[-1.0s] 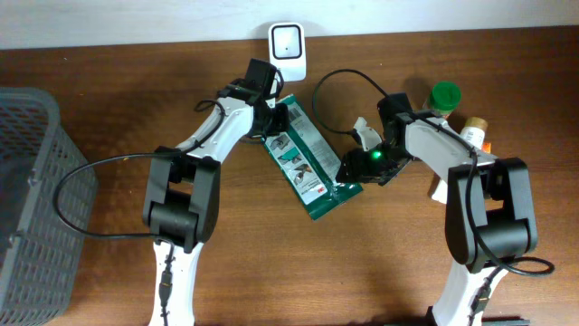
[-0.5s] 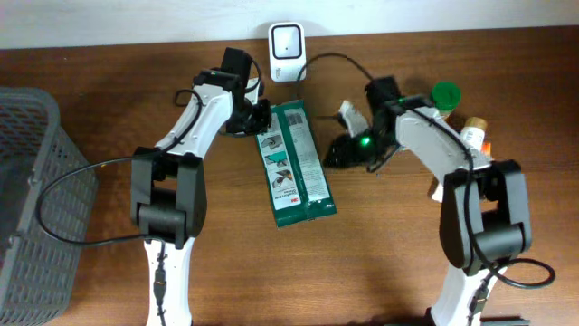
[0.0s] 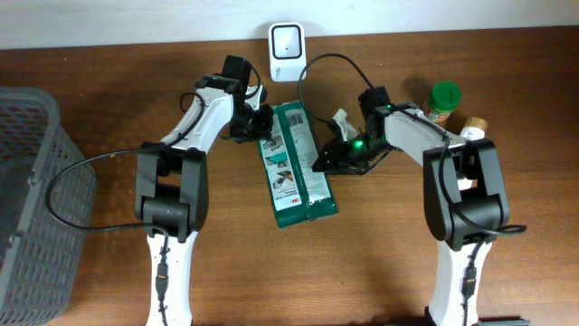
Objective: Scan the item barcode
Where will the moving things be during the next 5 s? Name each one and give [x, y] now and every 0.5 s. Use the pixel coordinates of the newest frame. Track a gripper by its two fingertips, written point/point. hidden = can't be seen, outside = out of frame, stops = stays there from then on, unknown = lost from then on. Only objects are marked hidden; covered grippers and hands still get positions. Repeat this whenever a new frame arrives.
green and white 3M packet: [297, 164] [300, 168] [294, 149] [321, 83] [339, 42] [328, 39] [327, 39] hidden [475, 130] [463, 144] [458, 149]
robot's left gripper: [272, 137]/[272, 137] [274, 138]/[274, 138] [190, 108]/[208, 102] [162, 114]/[199, 108] stops
robot's right gripper: [315, 170]/[325, 172] [300, 161]/[300, 161] [303, 149]/[303, 149] [330, 86]/[330, 85] [336, 52]/[336, 52] [325, 34]/[325, 34] [329, 40]/[329, 40] [377, 47]/[377, 47] [477, 115]/[477, 115] [474, 107]/[504, 126] [433, 125]/[484, 131]

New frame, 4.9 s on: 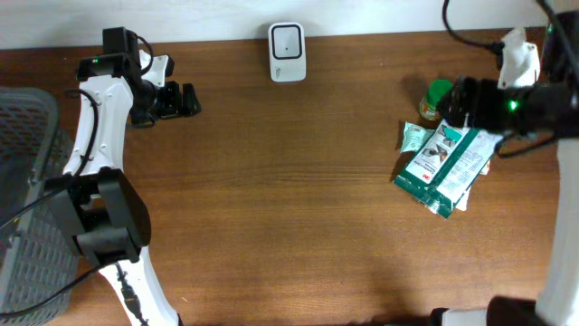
robot's left gripper: [162, 114]/[199, 108] [162, 114]/[199, 108] [162, 114]/[199, 108] [162, 114]/[199, 108] [162, 114]/[199, 108] [162, 114]/[199, 108] [152, 89]/[202, 94] [142, 185]/[194, 191] [147, 205]/[197, 210] stops
robot's right gripper: [438, 108]/[480, 115] [437, 134]/[491, 137] [432, 112]/[491, 97] [401, 195]/[452, 180] [396, 204]/[444, 188] stops

